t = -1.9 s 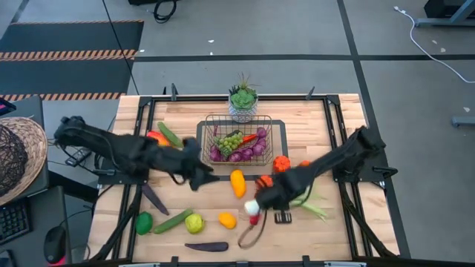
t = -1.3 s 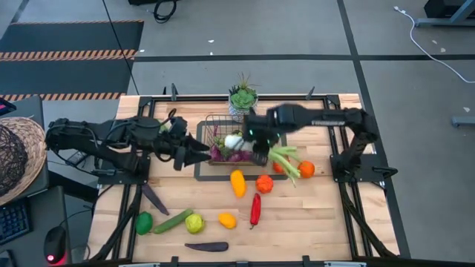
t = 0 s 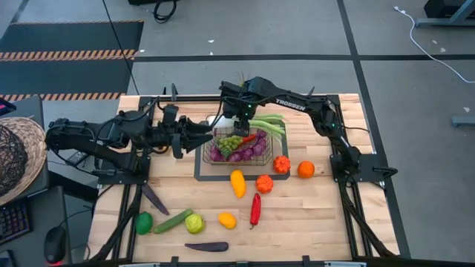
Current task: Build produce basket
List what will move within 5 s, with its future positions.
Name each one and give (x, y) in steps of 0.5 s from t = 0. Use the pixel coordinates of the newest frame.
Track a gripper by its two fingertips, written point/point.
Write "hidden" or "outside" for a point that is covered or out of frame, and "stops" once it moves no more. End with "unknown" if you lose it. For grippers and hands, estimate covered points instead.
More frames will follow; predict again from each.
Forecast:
robot's left gripper: (213, 128)/(213, 136) (213, 129)/(213, 137) (211, 138)/(213, 147) (197, 148)/(204, 156) (192, 150)/(200, 158) (189, 165)/(193, 178) (184, 187)/(189, 200) (180, 203)/(186, 216) (179, 204)/(185, 217) (182, 203)/(188, 216) (183, 201)/(189, 215)
robot's right gripper: (238, 129)/(240, 119) (241, 129)/(244, 118) (246, 129)/(252, 119) (243, 151)/(250, 141) (243, 173)/(253, 164) (245, 196)/(256, 187) (251, 219)/(264, 213) (247, 218)/(260, 214) (249, 216)/(261, 213) (251, 216)/(261, 214) (250, 219)/(254, 217)

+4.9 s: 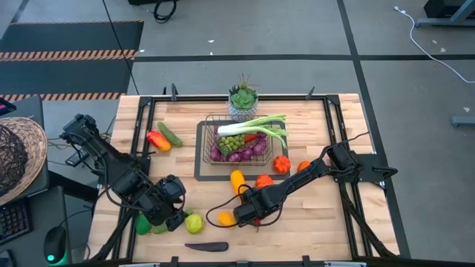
red chili pepper: (255, 211) (246, 194) (249, 155) (244, 147) stops
robot's left gripper: (182, 203)/(188, 216) (195, 187)/(199, 202) (199, 172)/(202, 187) (199, 170)/(204, 183) (199, 165)/(206, 178) (192, 166)/(198, 180) (172, 183)/(177, 197) (165, 206)/(170, 219) (168, 211)/(173, 224) (170, 215)/(176, 228) (174, 216)/(177, 222)
robot's right gripper: (251, 218)/(256, 216) (241, 200)/(245, 196) (246, 162)/(248, 157) (247, 147)/(248, 141) (245, 146)/(245, 135) (245, 155)/(250, 142) (243, 170)/(250, 157) (236, 176)/(244, 163) stops

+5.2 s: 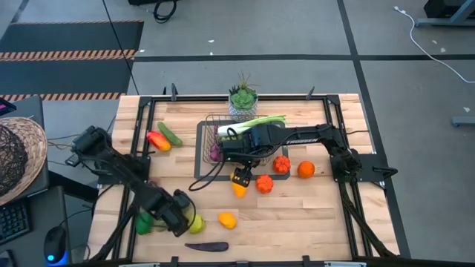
green cucumber: (174, 220) (195, 183) (209, 146) (211, 132) (216, 138) (219, 144) stops
robot's left gripper: (175, 216)/(179, 221) (194, 182)/(197, 188) (210, 144)/(213, 150) (215, 132)/(219, 134) (215, 133)/(222, 133) (200, 150)/(208, 154) (164, 168)/(175, 175) (151, 176)/(163, 179) (142, 184)/(156, 185) (141, 194)/(154, 195) (146, 200)/(158, 201)
robot's right gripper: (242, 174)/(248, 161) (245, 161)/(251, 149) (245, 152)/(253, 141) (244, 150)/(254, 140) (244, 150)/(254, 140) (244, 151)/(252, 140) (241, 155)/(248, 143) stops

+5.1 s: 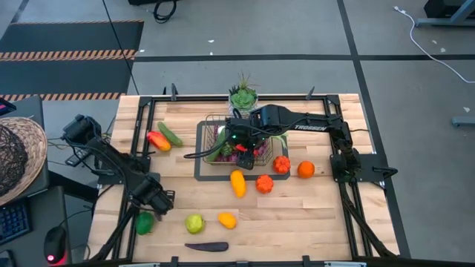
purple eggplant: (154, 200) (173, 185) (191, 170) (210, 156) (213, 135) stops
robot's left gripper: (147, 201)/(159, 202) (154, 202)/(163, 204) (177, 197)/(180, 198) (208, 160)/(210, 163) (212, 135)/(215, 137) (211, 136)/(218, 140) (208, 161)/(213, 167) (194, 194)/(200, 200) (186, 210)/(191, 215) (183, 220)/(186, 227) (188, 221)/(189, 229)
robot's right gripper: (241, 157)/(245, 144) (238, 155)/(243, 142) (246, 145)/(253, 133) (246, 139)/(256, 130) (245, 141)/(256, 133) (243, 140)/(254, 132) (242, 149)/(251, 139) (232, 189)/(237, 176) (225, 218)/(231, 203) (223, 222)/(232, 205) (225, 223)/(232, 205)

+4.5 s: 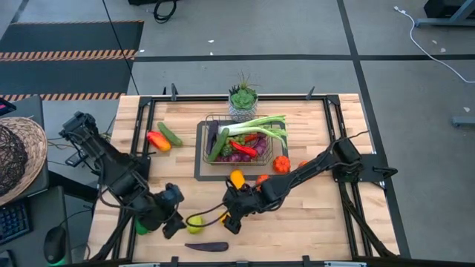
yellow lemon: (227, 220) (227, 220) (227, 220) (226, 222) (224, 217) (220, 201) (221, 186) (228, 173) (236, 159) stops
robot's left gripper: (183, 220)/(186, 227) (188, 221)/(189, 229) (188, 222)/(190, 229) (188, 222)/(190, 229) (188, 222)/(190, 229) (188, 222)/(190, 229) (188, 221)/(191, 228) (190, 219)/(192, 226) (194, 219)/(194, 228) (206, 230)/(203, 247) (214, 239)/(212, 256)
robot's right gripper: (223, 222)/(232, 205) (225, 223)/(232, 205) (224, 229)/(229, 210) (225, 232)/(229, 214) (226, 233)/(229, 218) (221, 224)/(224, 213) (222, 177)/(227, 167) (233, 155)/(240, 145) (239, 167)/(249, 153) (240, 181)/(251, 169) (241, 183)/(252, 170)

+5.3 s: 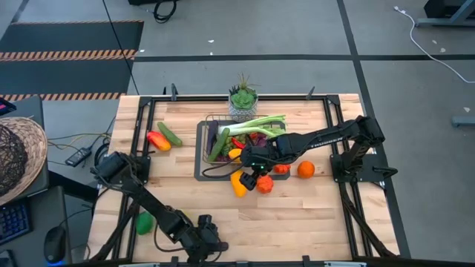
dark purple eggplant: (208, 247) (214, 237) (219, 194) (223, 148) (239, 133) (245, 136) (250, 138) (256, 139) (260, 141) stops
robot's left gripper: (215, 239)/(213, 254) (221, 238)/(220, 244) (225, 193)/(224, 200) (230, 150)/(231, 157) (244, 128)/(246, 134) (245, 123)/(249, 133) (220, 110)/(228, 120) (188, 105)/(200, 109) (164, 107)/(178, 108) (159, 131)/(172, 132) (166, 138)/(176, 137)
robot's right gripper: (242, 183)/(252, 170) (247, 181)/(258, 169) (255, 159)/(266, 151) (253, 155)/(263, 146) (251, 151)/(261, 141) (249, 142)/(261, 134) (249, 139)/(261, 132) stops

